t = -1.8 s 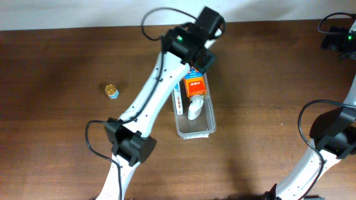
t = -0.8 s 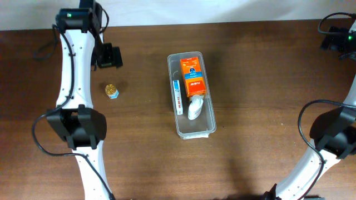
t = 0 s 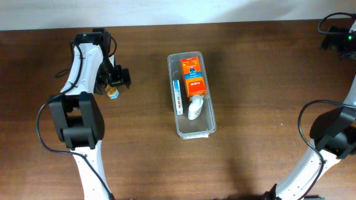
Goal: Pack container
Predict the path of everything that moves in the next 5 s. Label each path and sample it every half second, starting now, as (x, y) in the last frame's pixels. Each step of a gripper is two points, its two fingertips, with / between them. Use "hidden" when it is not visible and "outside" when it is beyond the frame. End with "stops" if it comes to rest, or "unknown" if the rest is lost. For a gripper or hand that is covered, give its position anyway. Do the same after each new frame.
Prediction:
small jar with gold lid: (112, 92) (112, 92) (112, 92) (112, 92) (113, 92) (113, 92) (114, 92) (114, 92) (114, 92) (115, 92) (120, 88)
robot's left gripper: (104, 94)/(128, 88) (102, 90)/(126, 84) (105, 98)/(128, 92) (108, 97)/(125, 92) (109, 96)/(124, 93) (110, 96)/(123, 92) (111, 95)/(122, 92) (111, 94)/(122, 91) (111, 94)/(122, 91) (112, 94)/(121, 92) (110, 90)/(119, 87)

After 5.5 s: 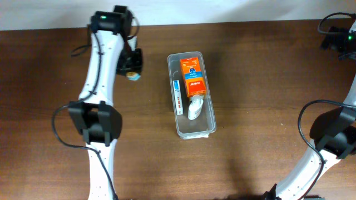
small jar with gold lid: (132, 74) (173, 78) (179, 88) (184, 98) (190, 108) (189, 111) (192, 116) (193, 118) (193, 121) (197, 124) (201, 127)
robot's left gripper: (129, 75)/(140, 73) (169, 77)/(180, 78) (191, 81)/(202, 86) (190, 99)/(199, 107) (188, 102)/(197, 110) (187, 106)/(196, 113) (193, 111)/(200, 119) (191, 114)/(198, 123) (190, 112)/(199, 125) (189, 110)/(198, 123) (188, 85)/(199, 98)

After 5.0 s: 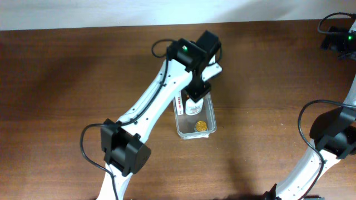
robot's left gripper: (188, 85)/(199, 98) (152, 56)/(176, 67) (78, 51)/(113, 51) (15, 68)/(50, 54) (24, 65)/(57, 52) (28, 47)/(61, 34) (52, 68)/(85, 63) (65, 109)/(96, 104) (72, 122)/(102, 117) (81, 126)/(110, 122) (82, 130)/(111, 126)

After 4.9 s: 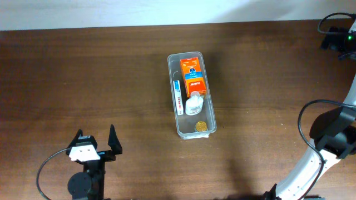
robot's right gripper: (324, 44)/(352, 55) (324, 44)/(352, 55) (324, 44)/(352, 55) (324, 44)/(352, 55) (325, 44)/(354, 55) (328, 37)/outside (338, 43)/outside (305, 78)/(345, 86) (278, 105)/(314, 108) (272, 111)/(307, 113) (262, 114)/(293, 115)

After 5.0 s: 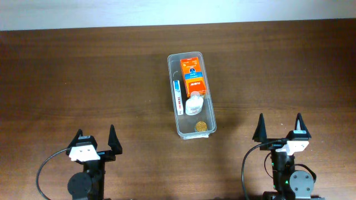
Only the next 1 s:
robot's right gripper: (262, 114)/(293, 115) (256, 120)/(286, 121) (256, 120)/(286, 121)

